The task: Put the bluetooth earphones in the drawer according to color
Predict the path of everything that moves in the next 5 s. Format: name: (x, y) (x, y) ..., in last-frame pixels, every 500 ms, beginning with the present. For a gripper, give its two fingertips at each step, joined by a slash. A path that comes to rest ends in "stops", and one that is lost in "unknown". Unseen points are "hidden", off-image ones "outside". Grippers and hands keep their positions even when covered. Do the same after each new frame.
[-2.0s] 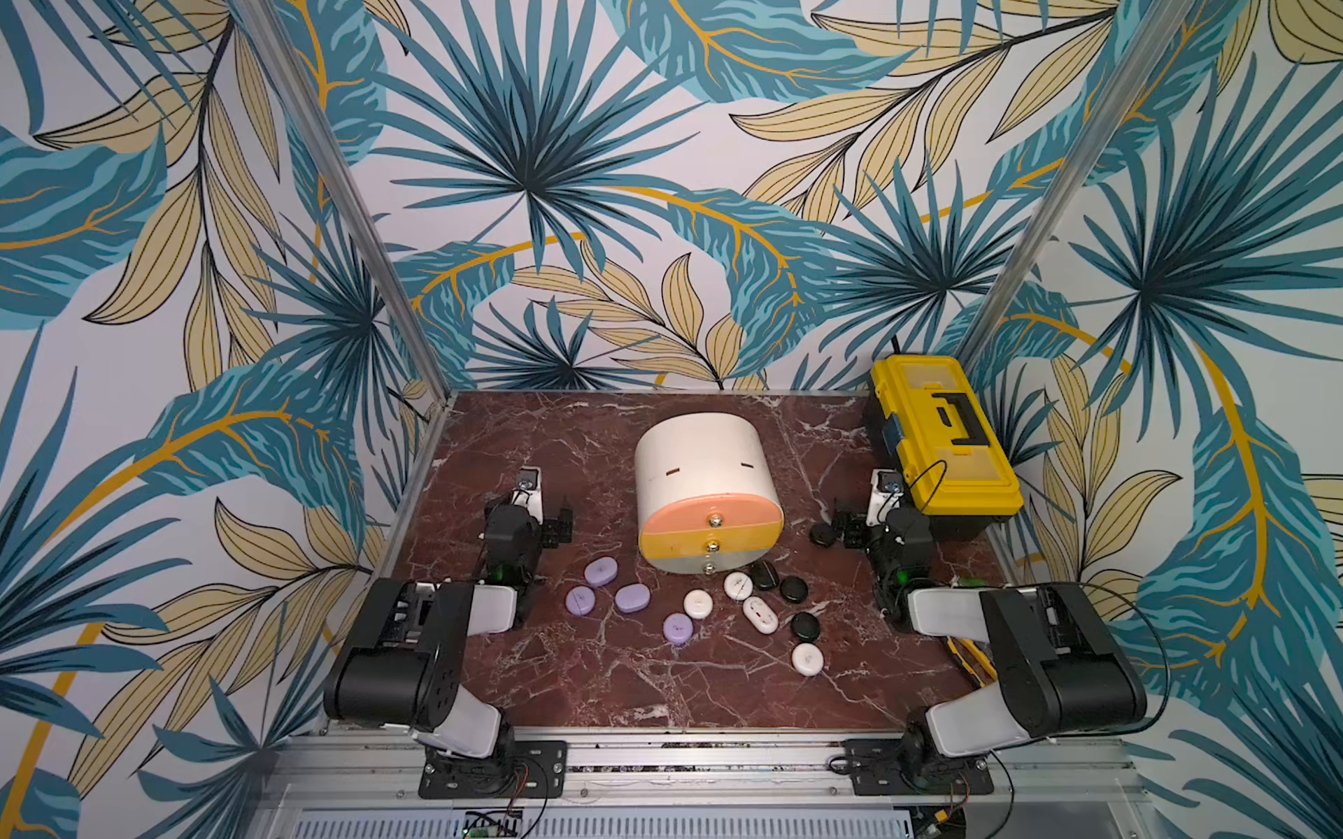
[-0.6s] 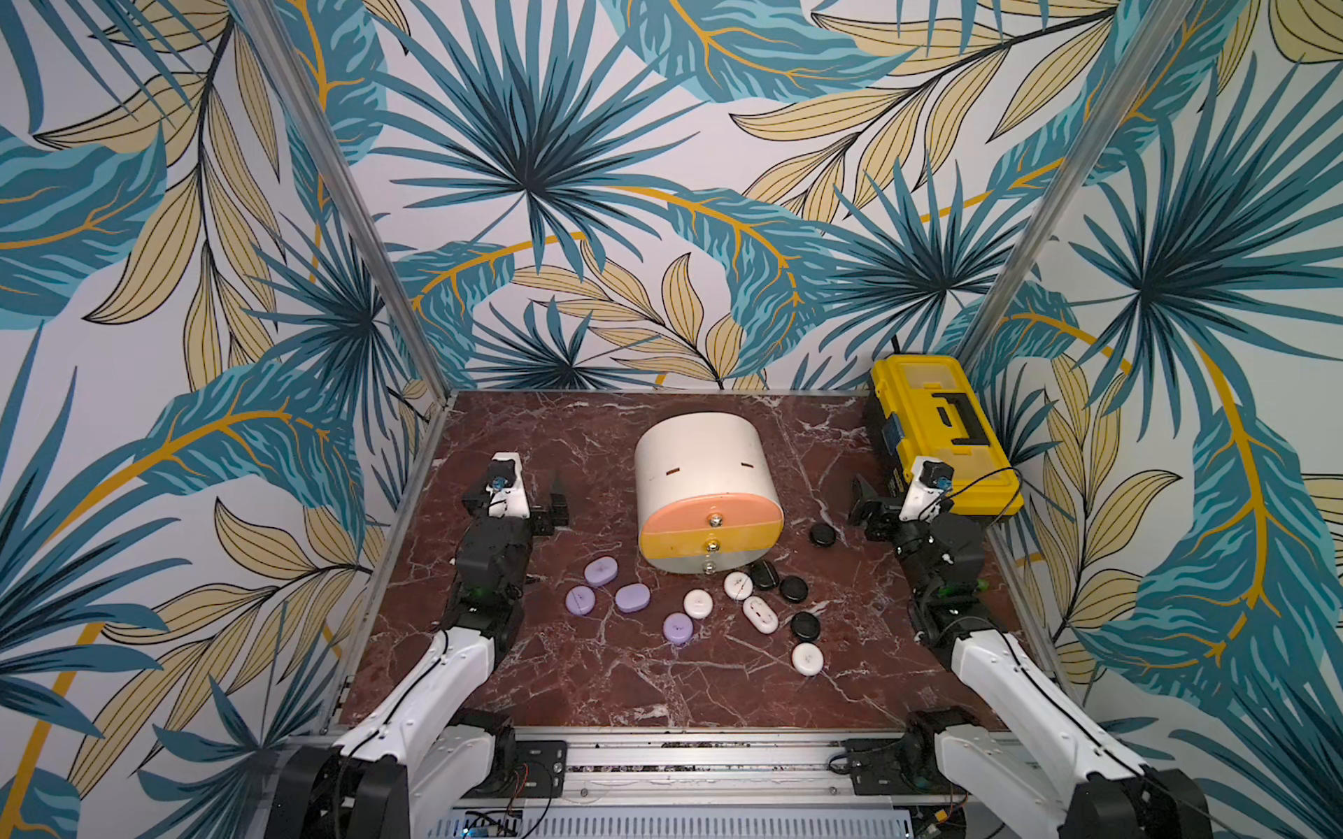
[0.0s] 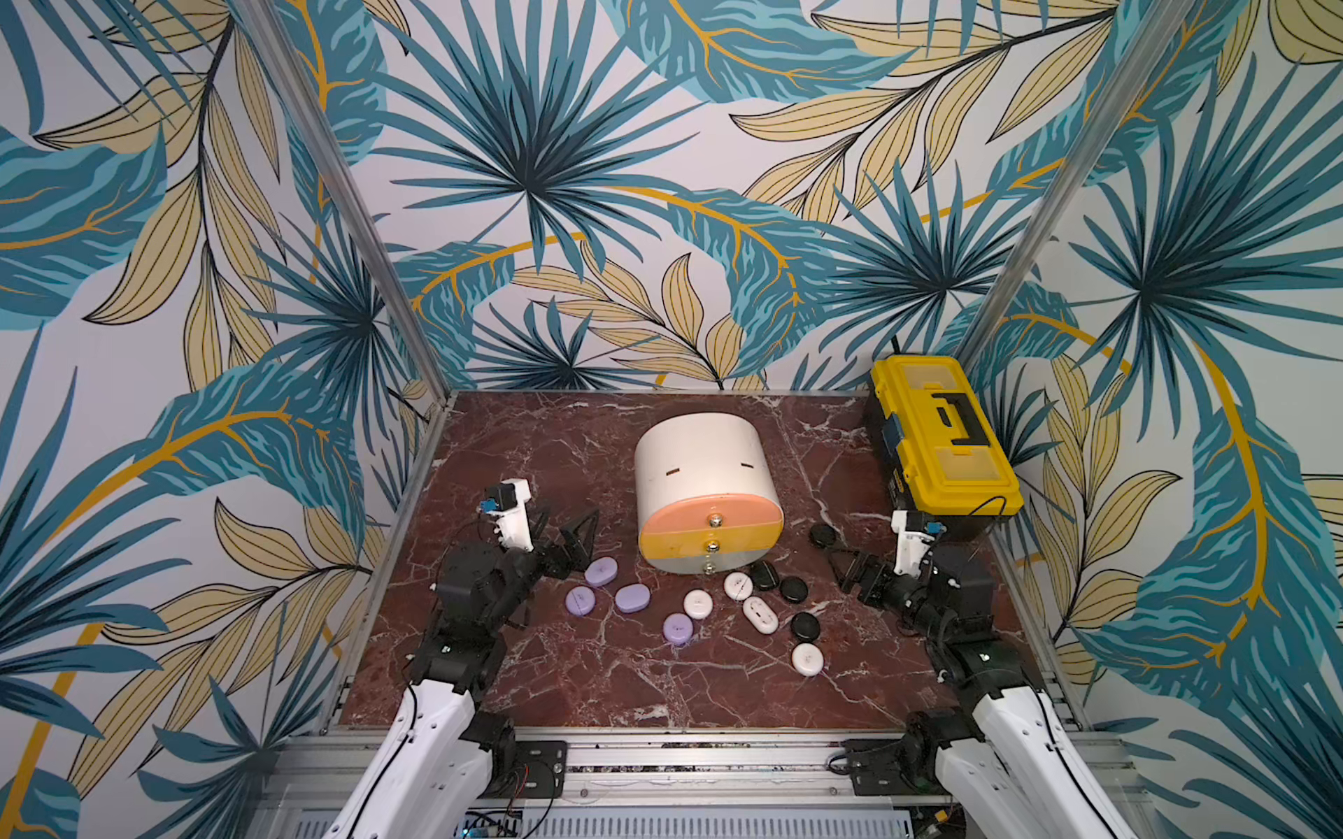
cream rounded drawer cabinet: (705, 491) (700, 485) (695, 480) (687, 471) (674, 457) stops
orange drawer: (711, 505) (707, 499) (703, 493) (696, 483) (685, 468) (680, 461) (680, 461) (680, 461) (680, 461) (685, 475) (692, 487)
left gripper: (546, 512)/(596, 512) (552, 515)/(599, 513) (559, 518)/(602, 513) (576, 524)/(611, 522) (610, 533)/(627, 542) (621, 533)/(634, 547) (618, 527)/(634, 544) stops
right gripper: (829, 547)/(839, 579) (784, 535)/(794, 562) (740, 522)/(749, 545) (709, 509)/(718, 531) (699, 498)/(709, 520) (692, 487)/(701, 508) (689, 476)/(695, 494) (685, 466)/(689, 481) (684, 465)/(688, 477) (698, 491)/(700, 501) (711, 512)/(713, 523)

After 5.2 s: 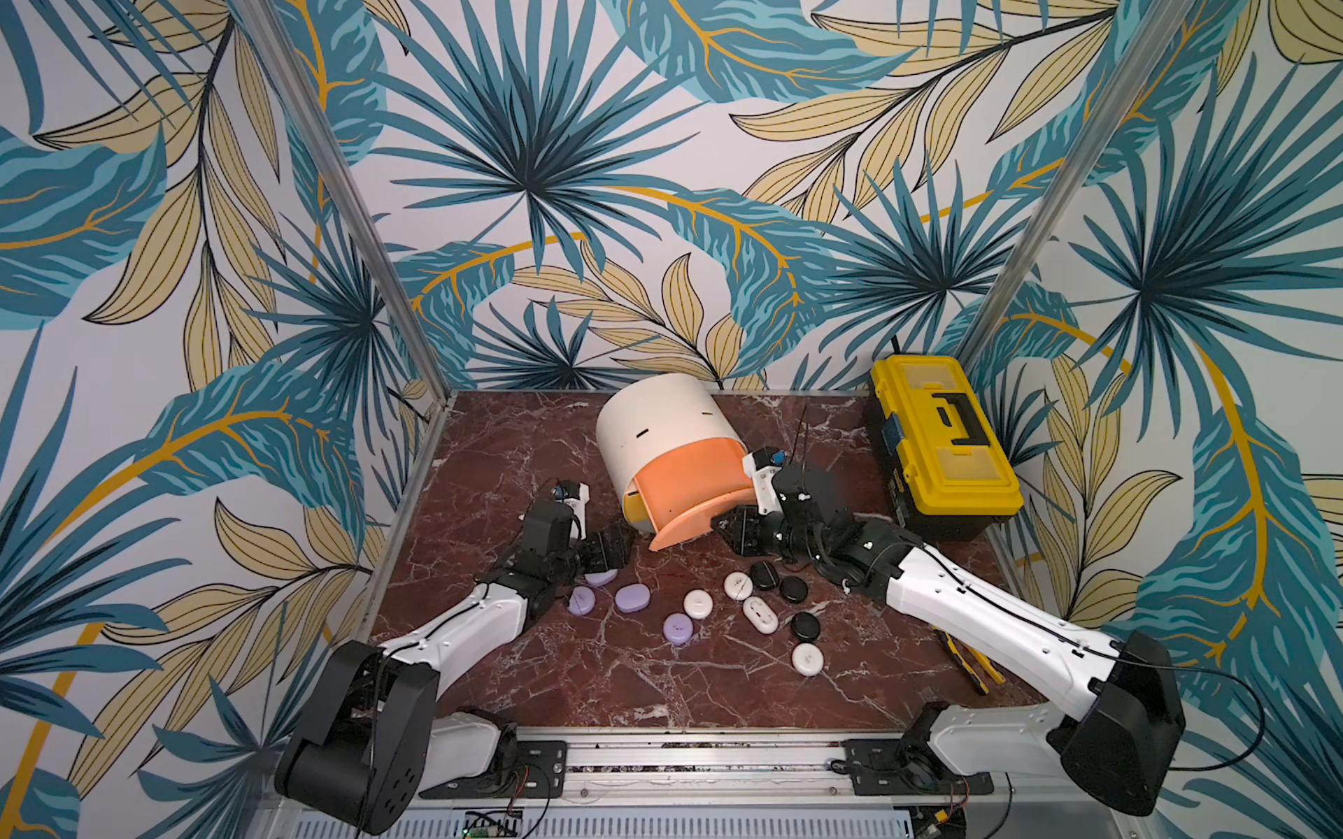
round black earphone case: hidden hidden hidden hidden (823, 535) hidden hidden hidden (823, 535) (825, 529) (821, 503)
left gripper: (615, 520)/(634, 539) (611, 518)/(632, 529) (601, 520)/(627, 526) (570, 522)/(609, 523) (536, 522)/(584, 518) (552, 534)/(583, 525) stops
right gripper: (716, 520)/(718, 531) (720, 524)/(722, 535) (719, 525)/(722, 542) (736, 537)/(738, 559) (777, 565)/(775, 589) (800, 545)/(795, 577) (805, 533)/(801, 564) (807, 525)/(805, 552) (809, 522)/(809, 545) (813, 518)/(813, 539) (812, 489)/(811, 514)

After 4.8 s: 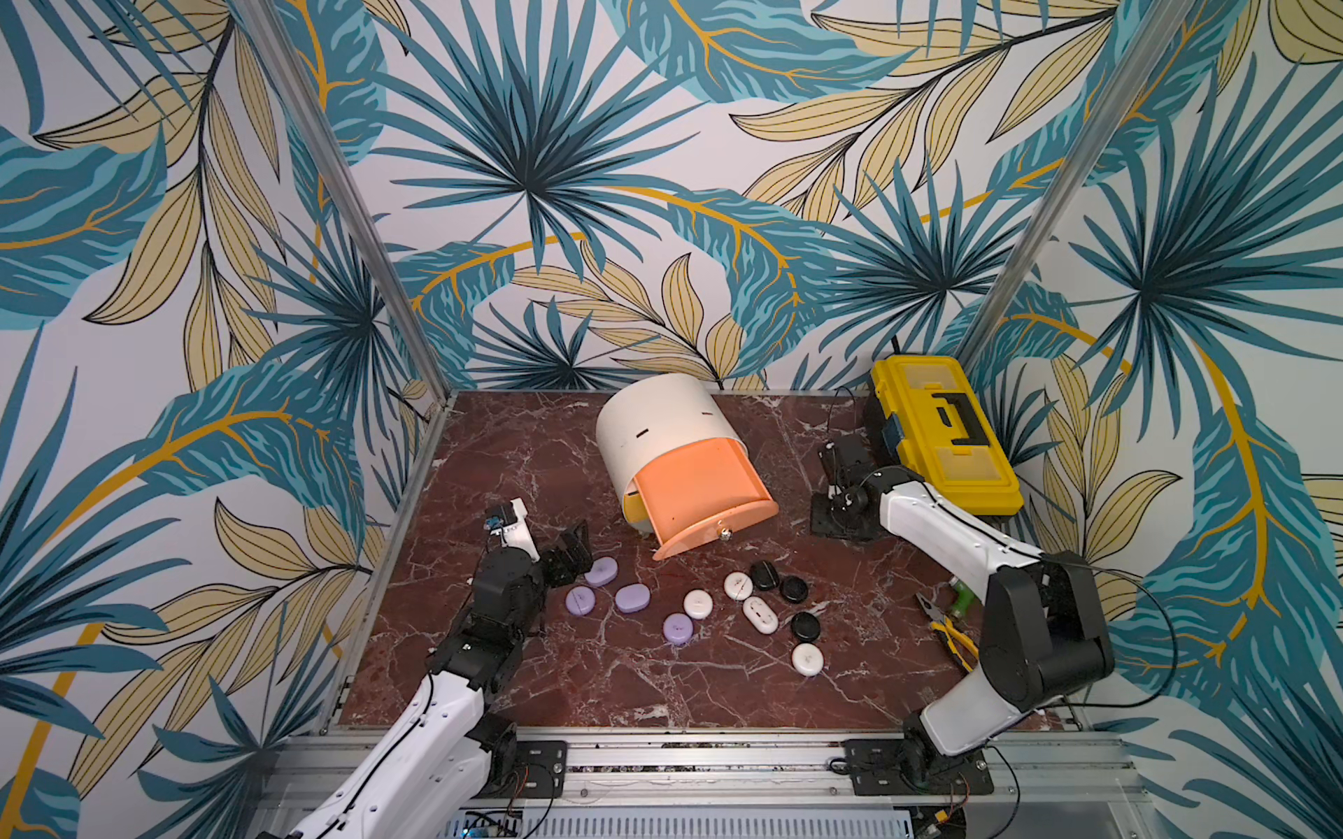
round black earphone case: (829, 520) (808, 476) (730, 468) (719, 469) stops
left gripper: (562, 533)/(585, 524) (560, 533)/(585, 522) (558, 533)/(583, 520) (559, 533)/(585, 520) (561, 533)/(586, 520) (564, 533)/(591, 522) (571, 538)/(605, 534) (579, 545)/(621, 550) (654, 610)/(693, 623) (733, 657)/(760, 671) (769, 660)/(796, 672)
right gripper: (818, 508)/(818, 531) (802, 461)/(799, 489) (722, 455)/(724, 482) (709, 456)/(713, 484) (698, 456)/(704, 485) (692, 452)/(702, 486) (747, 472)/(753, 506) (818, 499)/(818, 531) (863, 527)/(856, 559) (881, 547)/(868, 580) (913, 553)/(896, 585)

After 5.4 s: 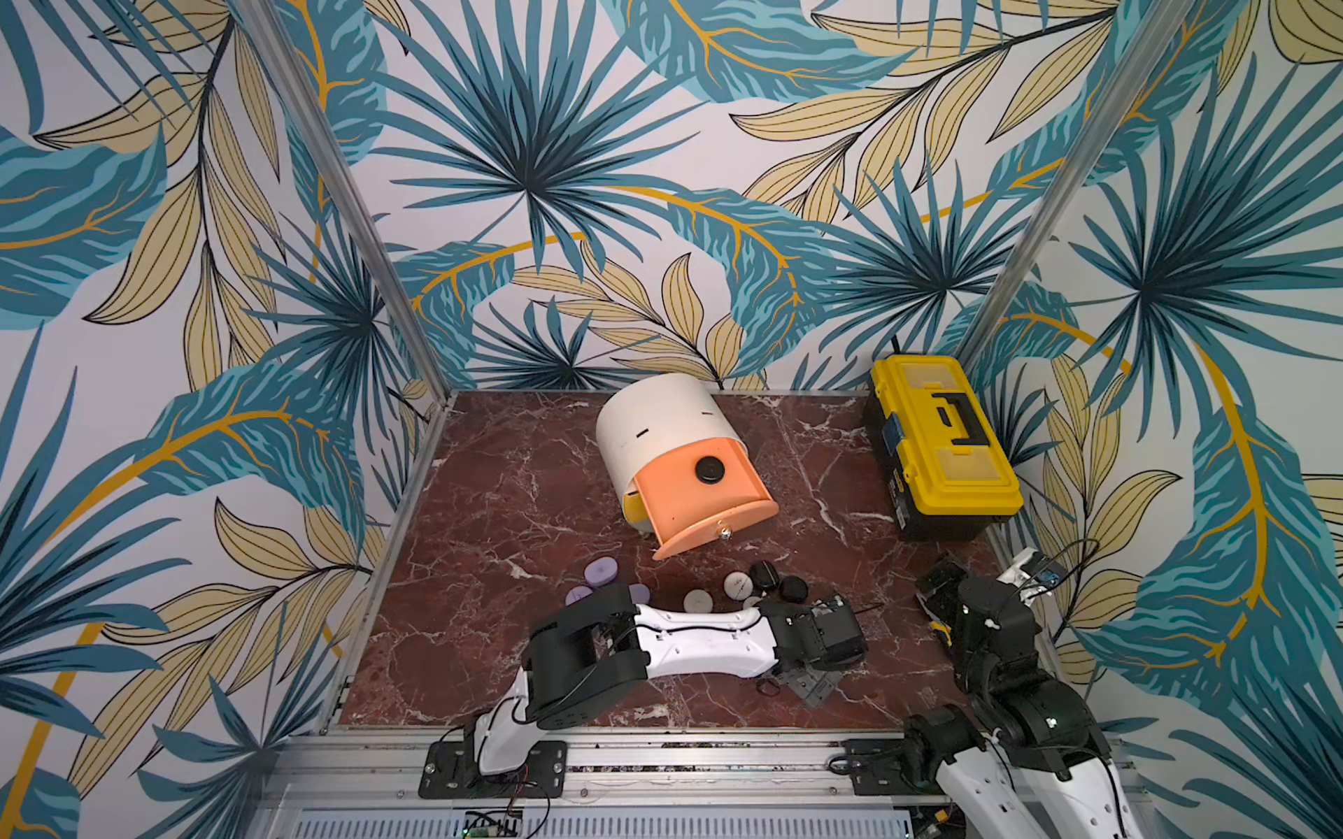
left gripper: (797, 663)/(825, 673) (799, 657)/(820, 669) (799, 654)/(818, 667) (804, 646)/(823, 659) (784, 573)/(804, 585) (745, 509)/(766, 521) (697, 485)/(719, 495) (681, 494)/(704, 505) (674, 497)/(701, 510) (680, 487)/(716, 501) (655, 497)/(686, 497)
right gripper: (938, 558)/(919, 589) (938, 558)/(919, 589) (938, 558)/(919, 589) (936, 556)/(917, 587) (918, 553)/(901, 585) (898, 550)/(884, 581) (873, 546)/(861, 578) (841, 550)/(833, 581) (814, 564)/(808, 594) (810, 568)/(806, 600) (781, 581)/(785, 610)

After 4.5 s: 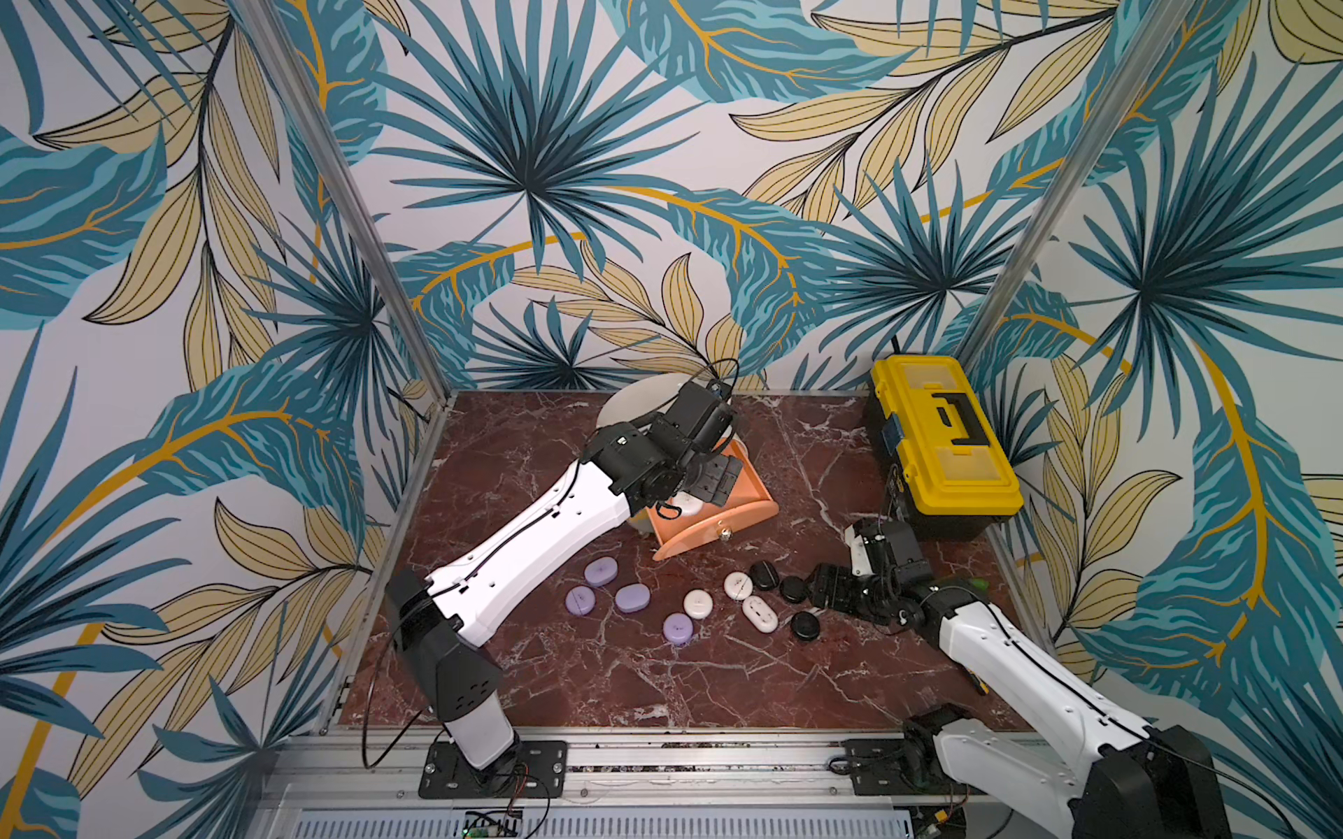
oval white earphone case: (760, 615) (760, 615) (760, 615) (760, 615) (758, 615) (753, 615) hidden hidden (816, 537) (773, 497) (701, 470)
left gripper: (680, 487)/(716, 501) (655, 497)/(686, 497) (585, 541)/(615, 541) stops
right gripper: (810, 568)/(806, 600) (781, 581)/(785, 610) (760, 581)/(768, 612) (753, 602)/(763, 630) (750, 608)/(758, 635) (744, 610)/(753, 636) (746, 605)/(753, 630) (755, 594)/(760, 621) (793, 549)/(796, 576) (764, 492)/(768, 516) (689, 464)/(697, 487)

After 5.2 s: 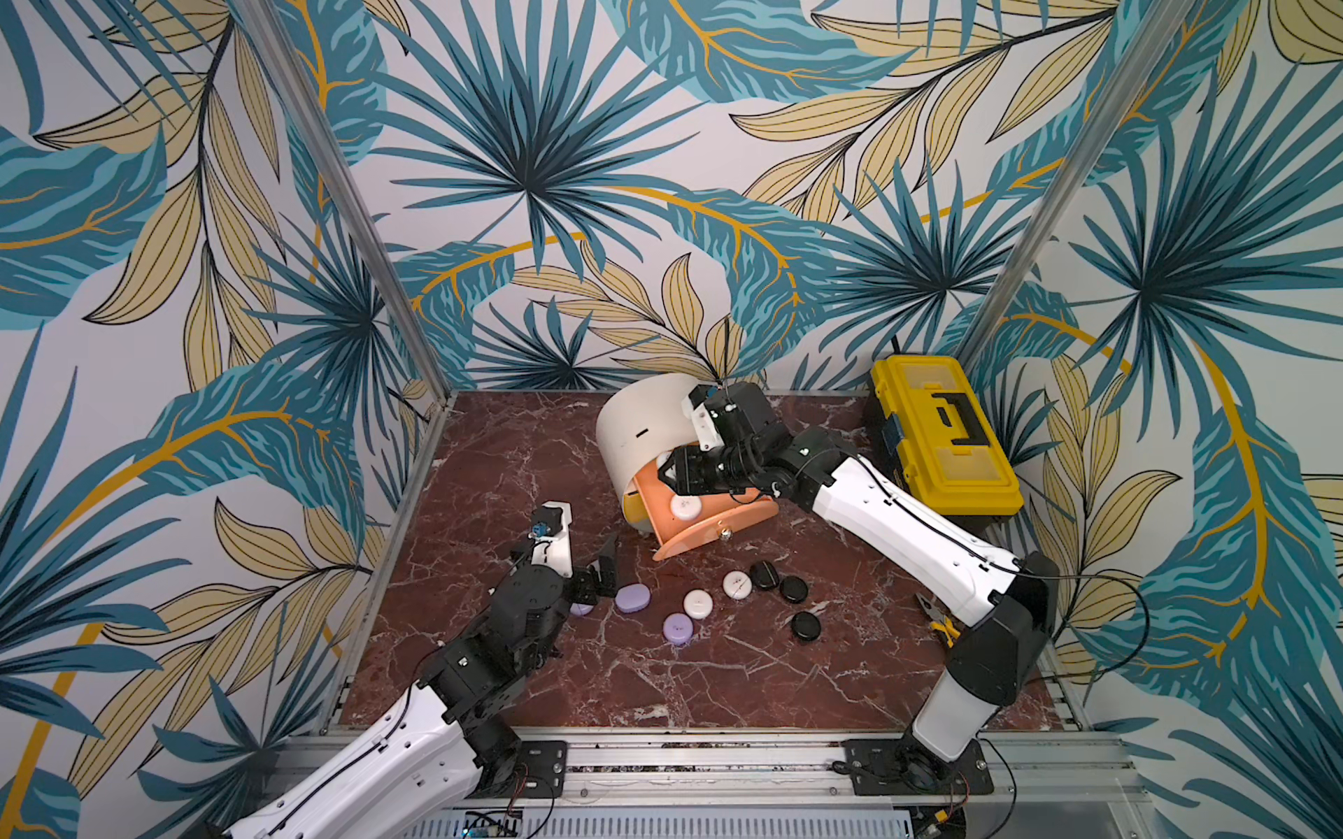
oval white earphone case: (671, 470) hidden hidden hidden (663, 508) stops
left gripper: (583, 537)/(615, 535) (583, 537)/(615, 535) (583, 537)/(615, 535) (591, 539)/(623, 538) (597, 541)/(630, 541) (591, 540)/(623, 538) (568, 536)/(602, 532) (547, 531)/(581, 524) (556, 520)/(590, 517) (556, 511)/(591, 510) (550, 502)/(584, 504)
right gripper: (659, 464)/(667, 487) (653, 487)/(665, 508) (646, 495)/(665, 518) (659, 490)/(677, 520) (733, 494)/(744, 529) (791, 523)/(795, 560) (792, 485)/(792, 521) (772, 452)/(770, 489) (758, 445)/(756, 484) (735, 448)/(734, 485) (714, 447)/(713, 483)

